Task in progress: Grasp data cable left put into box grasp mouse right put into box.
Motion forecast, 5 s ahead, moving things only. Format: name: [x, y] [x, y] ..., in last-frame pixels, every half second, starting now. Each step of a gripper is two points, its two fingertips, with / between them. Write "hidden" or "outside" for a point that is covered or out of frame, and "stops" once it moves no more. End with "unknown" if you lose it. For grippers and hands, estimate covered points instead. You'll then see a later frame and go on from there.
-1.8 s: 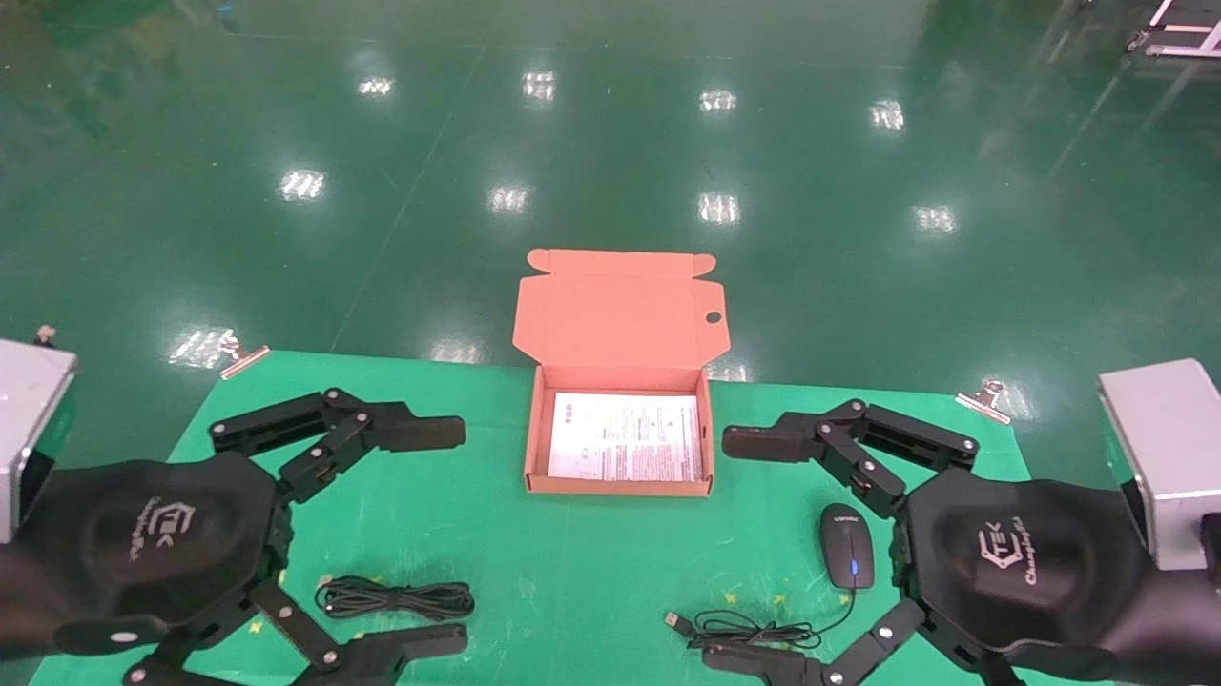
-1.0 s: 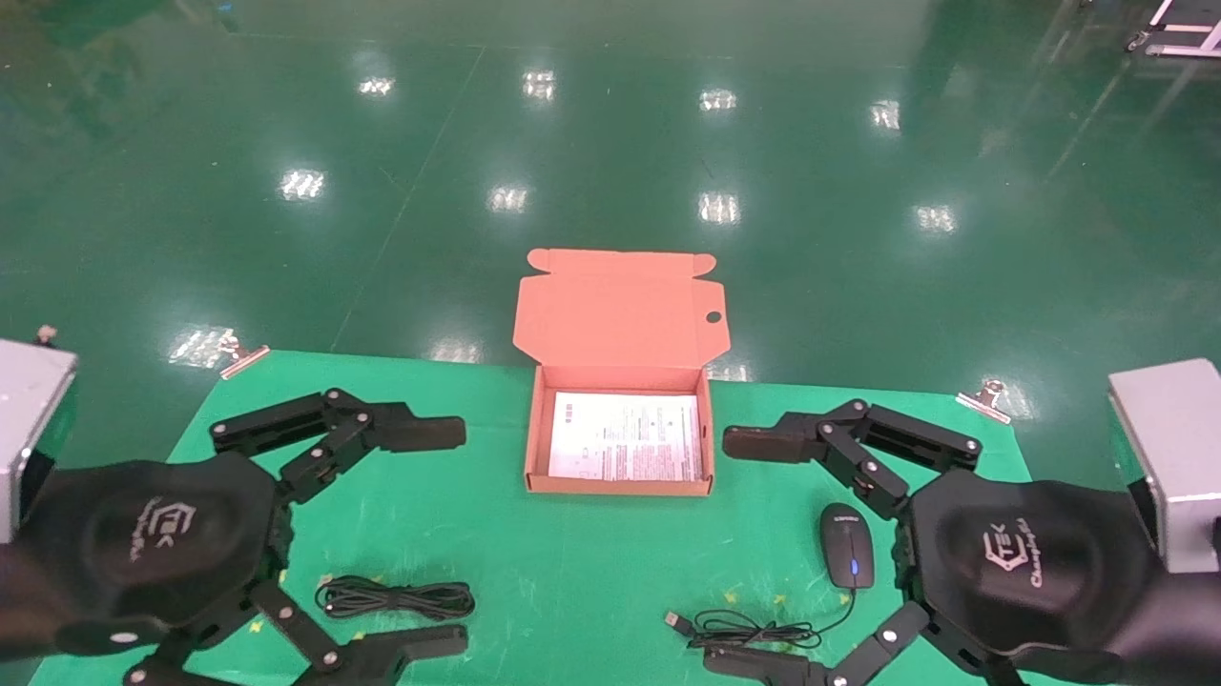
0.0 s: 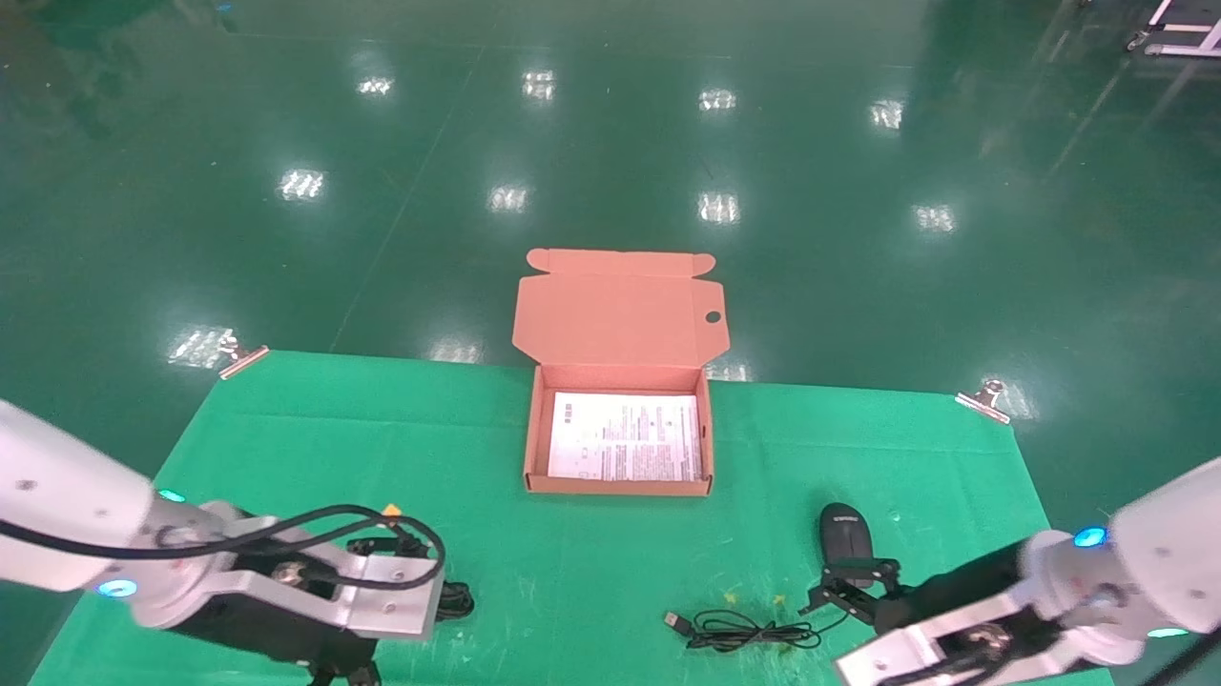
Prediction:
black bundled data cable: [393, 598] [393, 598] [393, 598] [393, 598] [393, 598] [396, 600] [395, 600] [380, 534] [404, 383] [417, 322] [415, 281]
black wired mouse: [847, 545] [847, 545] [847, 545] [847, 545] [847, 545] [847, 545] [845, 545] [845, 511] [815, 388] [747, 332] [683, 306]
robot's left gripper: outside/[439, 620] outside/[405, 617] [388, 664]/[394, 586] [383, 657]/[384, 583] [384, 660]/[384, 590] [387, 652]/[387, 598] [389, 637]/[389, 614] [369, 566]/[370, 555] [393, 410]/[394, 399] [440, 310]/[440, 299] [417, 293]/[417, 282]
robot's right gripper: outside/[806, 632] outside/[796, 602] [808, 677]/[779, 596] [798, 681]/[772, 602] [796, 681]/[771, 605] [791, 671]/[772, 613] [783, 654]/[774, 628] [791, 555]/[790, 548] [795, 327]/[795, 322] [692, 192]/[693, 187] [656, 197]/[656, 191]

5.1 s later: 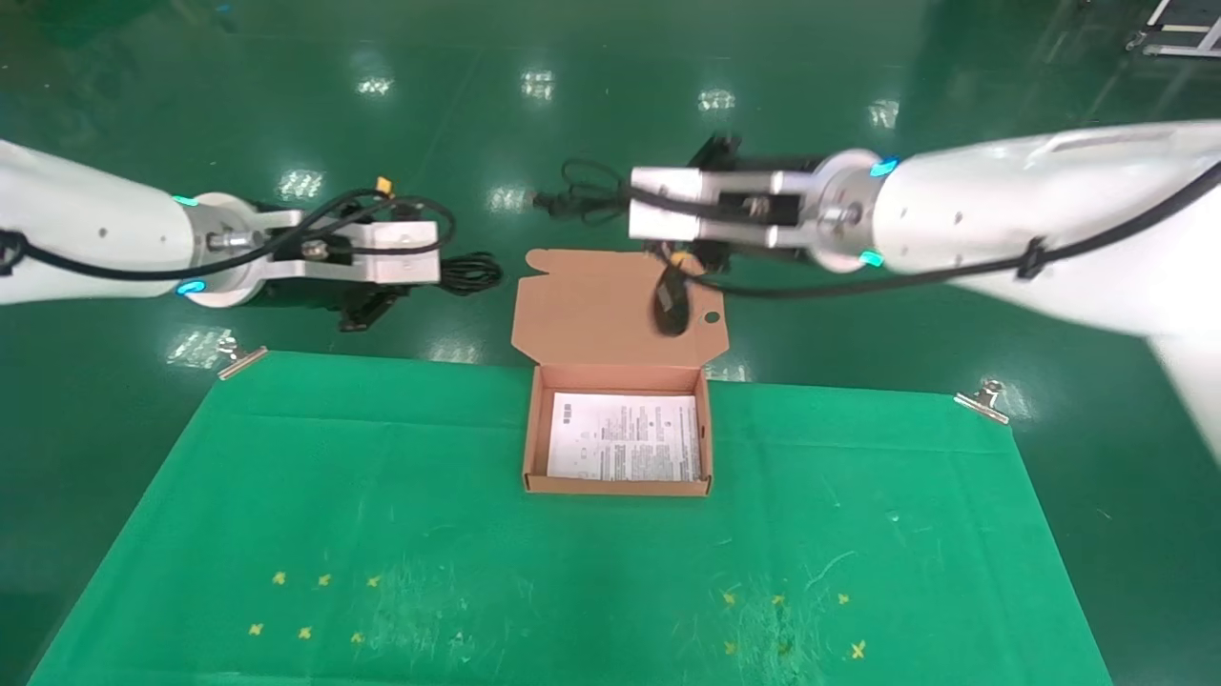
black bundled data cable: [414, 272] [341, 306] [331, 309] [334, 316] [403, 345] [509, 380] [595, 408] [603, 408] [610, 429] stops
black wired mouse: [670, 301] [650, 381] [618, 435] [602, 458] stops
robot's left gripper: [402, 298]/[402, 287] [322, 329]/[322, 318] [308, 334]/[307, 323] [312, 337]/[312, 326] [385, 366]/[385, 356] [505, 387]/[506, 377] [570, 404]/[571, 395] [578, 410]/[580, 398] [546, 332]/[545, 302] [507, 274]/[491, 216] [520, 386]/[490, 323]
robot's right gripper: [650, 213]/[650, 208] [609, 294]/[609, 290] [591, 360]/[592, 355] [635, 414]/[636, 410] [659, 411]/[661, 401] [736, 384]/[743, 349] [802, 385]/[817, 320] [815, 391]/[832, 314] [827, 345]/[846, 266] [833, 352]/[850, 272] [781, 465]/[801, 385]

